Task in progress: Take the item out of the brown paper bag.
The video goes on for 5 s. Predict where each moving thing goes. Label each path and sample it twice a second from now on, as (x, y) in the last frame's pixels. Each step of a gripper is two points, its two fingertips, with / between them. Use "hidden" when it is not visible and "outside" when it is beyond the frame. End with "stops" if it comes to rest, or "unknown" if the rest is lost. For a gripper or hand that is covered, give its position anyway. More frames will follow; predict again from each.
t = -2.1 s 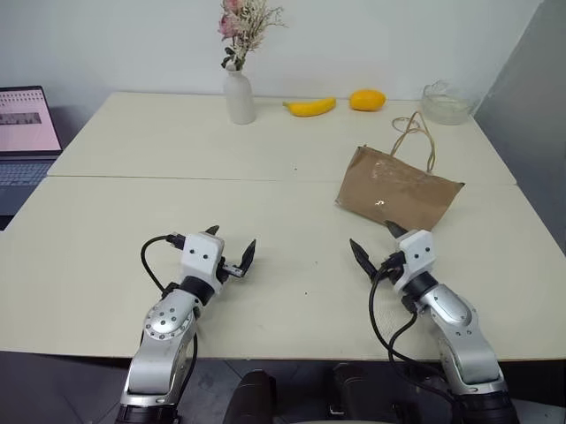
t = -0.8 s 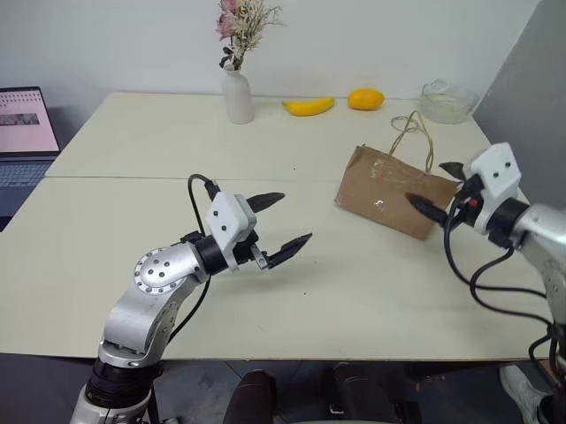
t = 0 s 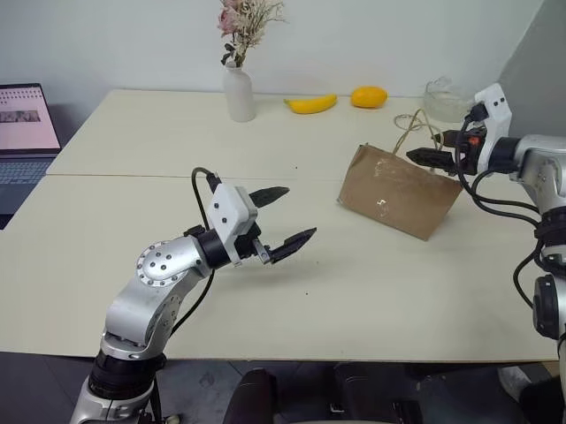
brown paper bag: (399, 188) (399, 188) (399, 188) (388, 192) (387, 193) (387, 193) (386, 192) (377, 190) (334, 179) (292, 168) (290, 178)
left gripper: (289, 189)/(317, 228) (292, 185)/(319, 223) (294, 185)/(322, 223) (275, 193)/(305, 227) (282, 192)/(311, 229) (287, 194)/(315, 231) (284, 197)/(312, 232) (276, 201)/(305, 235) (250, 211)/(284, 237) (225, 220)/(264, 239) (212, 226)/(253, 244)
right gripper: (432, 137)/(406, 154) (419, 118)/(395, 131) (407, 117)/(398, 124) (394, 104)/(386, 112) (432, 116)/(403, 133) (433, 129)/(401, 137) (419, 125)/(400, 130) (397, 115)/(392, 120) (346, 98)/(342, 103) (294, 80)/(292, 87) (277, 98)/(274, 104)

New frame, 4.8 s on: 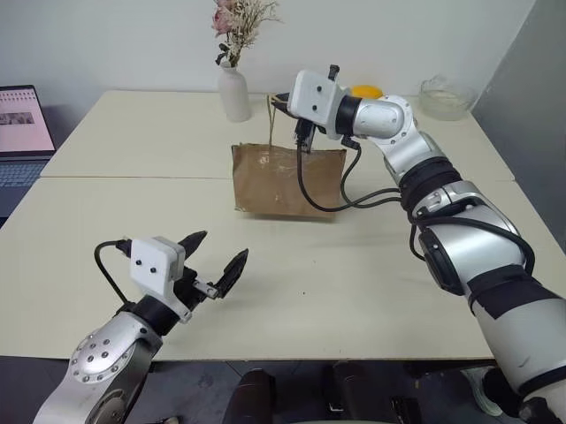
brown paper bag: (288, 178) (291, 178) (294, 178) (292, 179) (292, 177) (292, 174) (296, 173) (298, 173) (300, 178) (304, 193) (308, 215)
left gripper: (207, 231)/(248, 248) (220, 219)/(262, 238) (230, 217)/(269, 240) (229, 228)/(266, 254) (228, 219)/(264, 249) (231, 217)/(267, 247) (226, 174)/(250, 192) (241, 130)/(248, 135) (262, 148)/(267, 151) (273, 204)/(276, 207) (286, 246)/(283, 267)
right gripper: (275, 95)/(272, 102) (279, 101)/(277, 107) (314, 90)/(303, 116) (342, 160)/(327, 193) (317, 213)/(299, 236) (315, 206)/(297, 225) (334, 196)/(310, 218) (363, 202)/(337, 232) (388, 207)/(360, 235) (405, 211)/(378, 240) (395, 239)/(374, 273)

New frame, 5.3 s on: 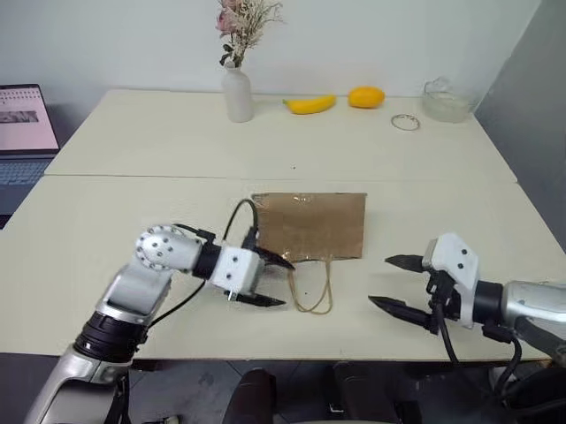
brown paper bag: (310, 230) (311, 230) (311, 230) (311, 224) (311, 218) (310, 208) (310, 195) (311, 205) (311, 215) stops
left gripper: (294, 269)/(287, 303) (310, 274)/(303, 299) (330, 276)/(326, 292) (338, 248)/(338, 254) (336, 218)/(336, 222) (329, 158)/(329, 161) (326, 81)/(325, 87) (338, 97)/(338, 102) (350, 113)/(351, 117) (349, 113)/(350, 117) (345, 112)/(346, 116)
right gripper: (385, 260)/(368, 297) (378, 264)/(363, 303) (376, 266)/(361, 305) (337, 277)/(324, 315) (309, 286)/(301, 309) (306, 289)/(304, 294) (311, 280)/(307, 287) (326, 248)/(319, 267) (341, 216)/(330, 248) (314, 203)/(305, 234) (299, 203)/(294, 235)

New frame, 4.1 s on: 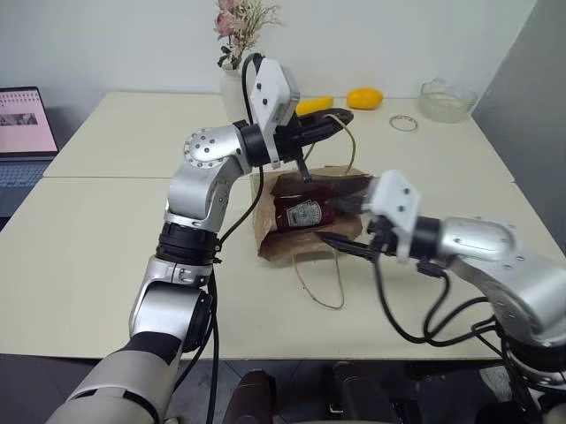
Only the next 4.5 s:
brown paper bag: (310, 215) (310, 216) (310, 217) (310, 216) (301, 209) (297, 206) (293, 203) (290, 198) (288, 190) (288, 189)
red ketchup bottle: (301, 213) (302, 215) (303, 217) (303, 218) (307, 206) (352, 216) (398, 226) (425, 230) (425, 228) (431, 226)
left gripper: (352, 113)/(353, 117) (348, 112)/(349, 117) (344, 112)/(345, 116) (341, 111)/(341, 116) (333, 116)/(333, 120) (325, 120)/(326, 125) (318, 125)/(318, 129) (299, 125)/(302, 136) (254, 120)/(271, 142) (209, 139)/(237, 157)
right gripper: (325, 202)/(314, 233) (311, 203)/(303, 234) (296, 204)/(292, 235) (287, 202)/(286, 236) (305, 185)/(303, 228) (356, 193)/(349, 235) (407, 201)/(394, 243) (411, 194)/(391, 237) (371, 173)/(343, 214) (378, 174)/(344, 203)

